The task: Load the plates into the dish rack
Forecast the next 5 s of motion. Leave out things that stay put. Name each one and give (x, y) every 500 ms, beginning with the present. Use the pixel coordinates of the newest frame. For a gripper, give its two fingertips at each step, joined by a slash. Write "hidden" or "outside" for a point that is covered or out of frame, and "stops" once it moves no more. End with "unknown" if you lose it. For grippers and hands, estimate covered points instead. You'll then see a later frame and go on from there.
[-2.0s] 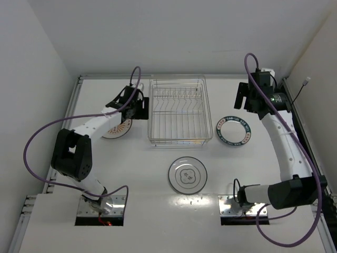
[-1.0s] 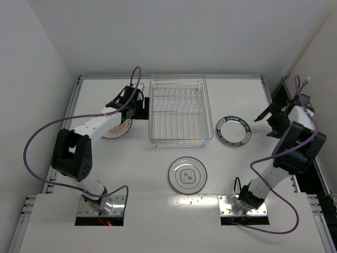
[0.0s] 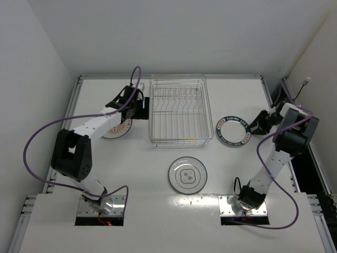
green-rimmed plate: (233, 131) (232, 123) (243, 108) (223, 72) (211, 83) (208, 85) (206, 83) (203, 90) (199, 95) stops
right gripper: (249, 126)/(251, 133) (247, 125)/(249, 127) (257, 107)/(258, 109) (237, 72)/(239, 74) (216, 79)/(218, 81) (209, 81)/(212, 83) (205, 78)/(208, 80) (202, 86)/(205, 88) (195, 99)/(198, 100) (191, 96)/(203, 96) (213, 132)/(225, 134)

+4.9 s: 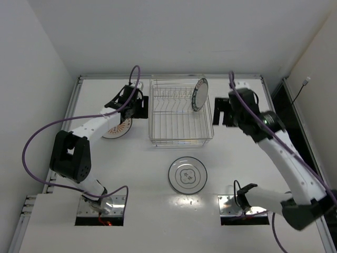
white plate with thin black lines: (187, 175) (187, 175) (187, 175) (187, 175) (184, 173) (192, 161) (206, 110) (204, 85) (198, 89) (193, 95) (194, 95)
left gripper: (146, 96)/(138, 99) (146, 96)/(138, 98) (145, 96)/(138, 98) (144, 94)/(137, 96) (144, 93)/(136, 96) (144, 93)/(136, 96) (144, 93)/(136, 96) (144, 94)/(136, 97) (144, 94)/(136, 97) (143, 94)/(136, 97) (141, 104)/(134, 105)
right gripper: (215, 125)/(226, 126) (202, 163)/(217, 169) (200, 171)/(212, 178) (199, 173)/(207, 178) (199, 174)/(203, 176) (208, 161)/(210, 163) (220, 115)/(223, 118) (207, 88)/(210, 91) (194, 90)/(197, 91) (186, 100)/(190, 101) (186, 97)/(198, 98)

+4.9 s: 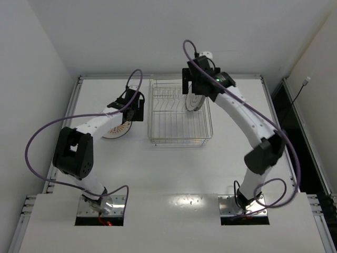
orange-patterned plate: (116, 125) (115, 124) (114, 123) (111, 125) (121, 98) (166, 68) (185, 82) (187, 86) (184, 90) (184, 92) (186, 93)
left gripper: (142, 100)/(135, 102) (133, 118)/(130, 116) (129, 126)/(127, 122) (125, 127)/(124, 124) (131, 97)/(129, 95) (168, 67)/(166, 65) (185, 77)/(183, 76) (187, 80)/(186, 78) (186, 84)/(184, 83) (196, 80)/(181, 85) (201, 72)/(181, 80)
right gripper: (185, 94)/(196, 95) (194, 110)/(207, 110) (201, 118)/(216, 118) (210, 122)/(225, 123) (212, 125)/(226, 126) (215, 126)/(230, 127) (220, 129)/(234, 130) (223, 131)/(237, 133) (224, 130)/(238, 132) (222, 129)/(237, 130) (221, 129)/(235, 129)

